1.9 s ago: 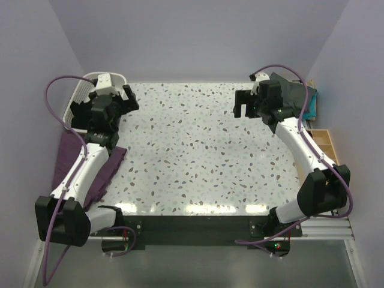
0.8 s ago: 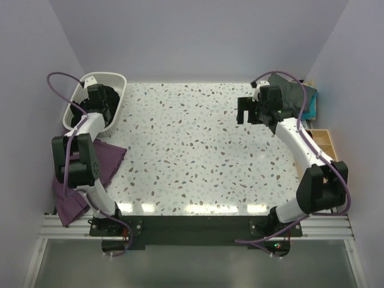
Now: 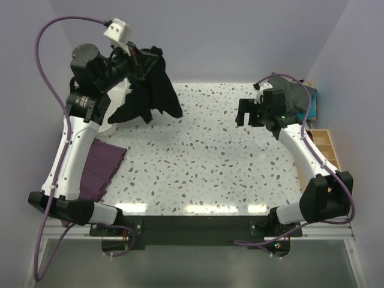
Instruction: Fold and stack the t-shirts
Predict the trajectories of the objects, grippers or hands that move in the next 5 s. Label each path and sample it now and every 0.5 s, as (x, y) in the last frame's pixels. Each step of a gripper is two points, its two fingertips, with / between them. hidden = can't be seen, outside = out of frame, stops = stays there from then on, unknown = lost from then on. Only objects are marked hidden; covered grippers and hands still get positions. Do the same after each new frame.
black t-shirt: (148, 91) (195, 148) (195, 148) (197, 148) (207, 146) (217, 144) (223, 142) stops
robot's left gripper: (157, 56)/(157, 56) (199, 136)/(211, 145) (151, 122)/(170, 121) (147, 133)/(166, 130) (152, 137)/(170, 134) (158, 134)/(176, 133) (173, 135)/(189, 136) (200, 113)/(215, 118) (198, 107)/(212, 111) (209, 111)/(209, 111) (207, 109)/(207, 109)
robot's right gripper: (237, 120)/(256, 119) (245, 114)/(266, 114) (211, 139)/(229, 132) (181, 140)/(197, 126) (203, 133)/(203, 133) (260, 116)/(261, 116) (250, 137)/(262, 135) (238, 129)/(253, 126) (239, 131)/(253, 128) (247, 133)/(247, 133) (249, 125)/(267, 123)

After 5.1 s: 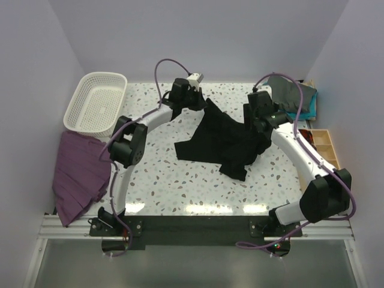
black t-shirt: (223, 141) (222, 142) (217, 142) (212, 140) (208, 159) (210, 171) (211, 173) (211, 173) (210, 171) (203, 158) (198, 152)
robot's left gripper: (207, 105)/(207, 105) (203, 111)/(203, 111) (194, 108)/(194, 108) (150, 93)/(150, 93) (130, 109)/(130, 109) (158, 147)/(158, 147) (164, 144)/(164, 144) (165, 144)/(165, 144) (164, 145)/(164, 145) (144, 116)/(144, 116) (108, 125)/(108, 125)
robot's right gripper: (252, 124)/(271, 123) (253, 135)/(258, 135) (258, 133)/(258, 133) (279, 124)/(279, 124) (271, 136)/(271, 136) (254, 143)/(264, 143) (229, 146)/(240, 144) (227, 151)/(235, 148) (235, 145)/(235, 145) (268, 118)/(268, 118) (284, 125)/(284, 125)

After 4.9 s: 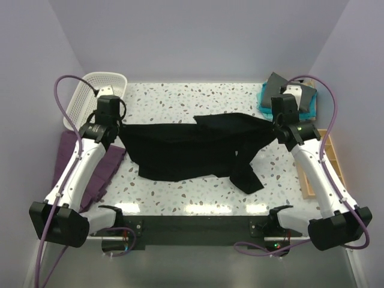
black t-shirt: (198, 149) (197, 159) (197, 160) (197, 160) (197, 160) (197, 160) (197, 160) (197, 151) (197, 130) (215, 123) (234, 140)
robot's left gripper: (113, 124)/(113, 124) (122, 140)/(122, 140) (129, 144)/(129, 144) (131, 144)/(131, 144) (132, 145)/(132, 145) (133, 147)/(133, 147) (134, 147)/(134, 147) (138, 126)/(138, 126) (129, 90)/(129, 90) (119, 81)/(119, 81) (98, 103)/(98, 103)
robot's right gripper: (285, 125)/(285, 125) (251, 153)/(251, 153) (231, 154)/(247, 150) (214, 135)/(228, 131) (220, 131)/(223, 130) (216, 131)/(228, 130) (215, 134)/(217, 133) (224, 128)/(224, 128) (260, 91)/(260, 91) (283, 74)/(283, 74) (319, 97)/(319, 97)

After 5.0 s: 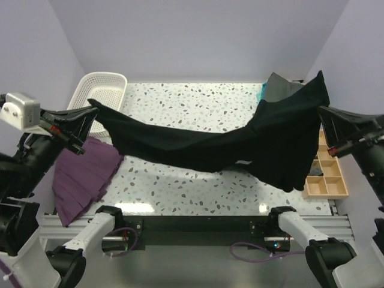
black t-shirt: (234, 141) (197, 171) (196, 162) (197, 151) (197, 155) (197, 162) stops
robot's left gripper: (97, 105)/(97, 105) (95, 99)/(95, 99) (132, 112)/(132, 112) (142, 102)/(142, 102) (140, 115)/(140, 115) (138, 132)/(138, 132) (134, 138)/(135, 138) (129, 127)/(146, 122) (157, 131)/(171, 130) (187, 125)/(197, 125) (219, 131)/(228, 134)
robot's right gripper: (322, 100)/(322, 100) (293, 93)/(293, 93) (255, 90)/(255, 90) (241, 81)/(241, 81) (244, 101)/(244, 101) (247, 135)/(247, 135) (254, 141)/(256, 141) (247, 128)/(262, 130) (247, 135)/(260, 138) (254, 142)/(266, 147) (251, 138)/(261, 143)

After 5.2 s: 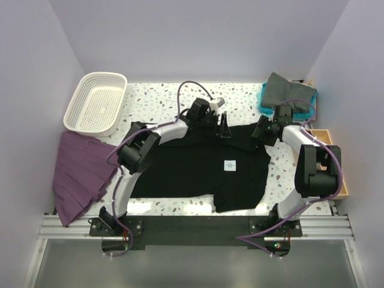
black t-shirt: (197, 164) (197, 164) (197, 164) (197, 164) (197, 164) (197, 160) (197, 153) (197, 147) (196, 142) stops
robot's left gripper: (222, 133)/(231, 135) (224, 130)/(230, 132) (227, 133)/(227, 133) (223, 139)/(224, 139) (211, 159)/(219, 162) (211, 141)/(222, 145) (178, 136)/(191, 137) (176, 122)/(189, 122) (169, 117)/(185, 117) (147, 144)/(166, 141) (131, 170)/(149, 162)
robot's right gripper: (251, 137)/(260, 142) (252, 138)/(257, 140) (253, 138)/(253, 138) (254, 139)/(255, 139) (249, 154)/(257, 157) (246, 147)/(252, 151) (244, 136)/(250, 140) (244, 121)/(250, 124) (242, 114)/(252, 119) (252, 147)/(264, 152) (251, 173)/(261, 179)

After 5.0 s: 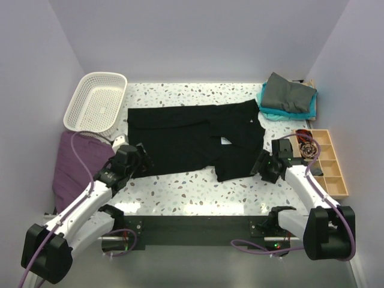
black t-shirt: (196, 140) (196, 140) (196, 140) (196, 140) (196, 139) (196, 135) (196, 131) stops
robot's left gripper: (132, 169)/(150, 160) (124, 183)/(141, 171) (126, 179)/(139, 171) (134, 174)/(134, 174) (131, 165)/(131, 165) (130, 158)/(130, 158) (130, 145)/(130, 145) (123, 144)/(140, 137) (120, 143)/(138, 135) (136, 135)/(138, 135) (133, 138)/(136, 136)
robot's right gripper: (251, 172)/(261, 178) (249, 173)/(260, 179) (248, 171)/(257, 177) (249, 171)/(249, 171) (251, 157)/(251, 157) (249, 141)/(249, 141) (243, 129)/(243, 129) (240, 122)/(243, 123) (246, 107)/(252, 110) (240, 131)/(245, 134) (238, 136)/(243, 139)

